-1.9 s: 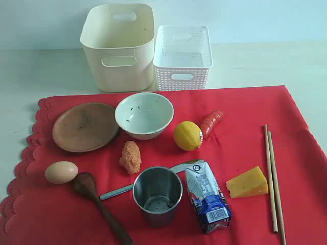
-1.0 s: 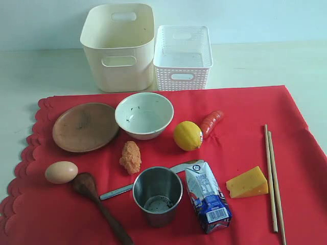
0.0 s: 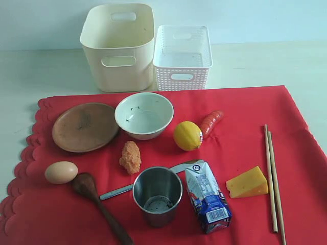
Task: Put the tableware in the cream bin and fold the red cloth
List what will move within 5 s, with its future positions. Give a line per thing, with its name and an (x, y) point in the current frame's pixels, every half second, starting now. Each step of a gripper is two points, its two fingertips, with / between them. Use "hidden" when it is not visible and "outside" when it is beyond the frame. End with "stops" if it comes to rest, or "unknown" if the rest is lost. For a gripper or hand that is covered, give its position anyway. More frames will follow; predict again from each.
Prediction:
black robot gripper: outside outside outside outside outside outside outside outside (277, 92)/(281, 85) (248, 116)/(253, 109) (218, 130)/(226, 122)

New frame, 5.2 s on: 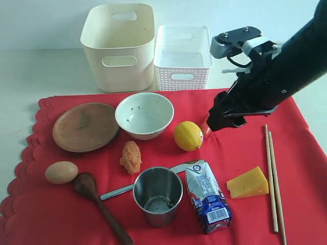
yellow lemon: (188, 136) (188, 136) (188, 136) (188, 137) (193, 118) (201, 86) (203, 65) (201, 53) (188, 39) (184, 45) (184, 56)
black robot gripper: (211, 128)/(221, 119) (190, 119)/(207, 108) (184, 131)/(204, 119) (178, 140)/(202, 128) (182, 123)/(205, 111) (191, 91)/(213, 79) (193, 70)/(214, 59) (192, 57)/(212, 47) (178, 42)/(198, 34) (175, 41)/(197, 32) (176, 43)/(200, 33)

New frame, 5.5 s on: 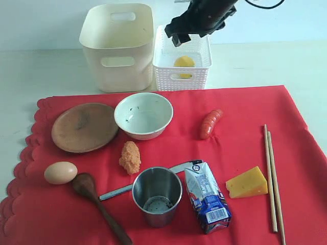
red sausage: (211, 124) (211, 124) (211, 124) (211, 124) (211, 124) (211, 124) (210, 124) (211, 123) (212, 111) (212, 83) (205, 42)
black robot gripper: (176, 45)/(203, 35) (193, 66)/(220, 57) (210, 87)/(237, 79) (217, 103)/(244, 98) (207, 114)/(234, 112) (197, 125)/(225, 125) (197, 125)/(222, 125) (201, 128)/(218, 128) (203, 118)/(220, 116) (203, 91)/(219, 88) (198, 52)/(212, 51)

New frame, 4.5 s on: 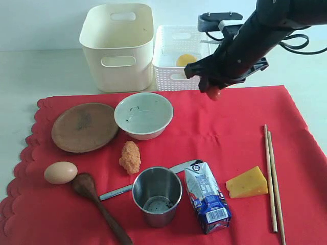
red sausage: (212, 83) (205, 42) (197, 20) (180, 51) (172, 64) (173, 69) stops
black robot gripper: (203, 91)/(219, 88) (198, 52)/(212, 51) (190, 32)/(203, 32) (174, 61)/(187, 59) (166, 58)/(191, 53) (171, 51)/(200, 45) (191, 52)/(222, 45) (216, 78)/(242, 67) (233, 115)/(250, 102) (244, 150)/(255, 135) (258, 186)/(260, 164)

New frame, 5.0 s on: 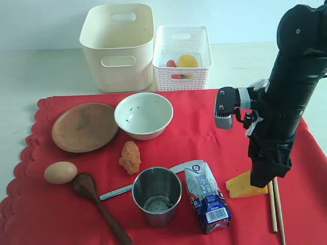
yellow cheese wedge: (248, 184) (248, 184) (248, 184) (242, 163) (236, 135) (211, 77) (188, 37) (179, 38) (173, 49) (167, 59) (167, 59)
black robot gripper: (258, 186)/(260, 164) (261, 188)/(261, 166) (259, 198)/(257, 175) (249, 173)/(251, 156) (236, 144)/(243, 130) (209, 86)/(217, 74) (186, 47)/(196, 39) (179, 42)/(194, 33) (175, 44)/(195, 34) (171, 47)/(196, 35) (184, 43)/(211, 32)

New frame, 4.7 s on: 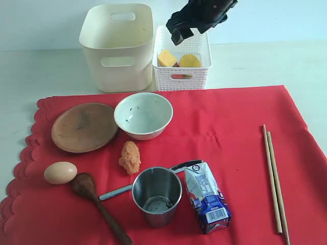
blue and white milk carton: (207, 198) (207, 198) (207, 198) (207, 198) (207, 198) (207, 198) (207, 198) (207, 198) (207, 197) (215, 188) (227, 175)
black robot gripper: (176, 44)/(202, 33) (189, 42)/(217, 32) (208, 56)/(239, 45) (209, 106)/(237, 95) (210, 157)/(234, 145) (207, 195)/(230, 183) (199, 210)/(225, 198) (195, 213)/(223, 198) (194, 216)/(222, 199) (205, 207)/(230, 190) (219, 193)/(241, 175)

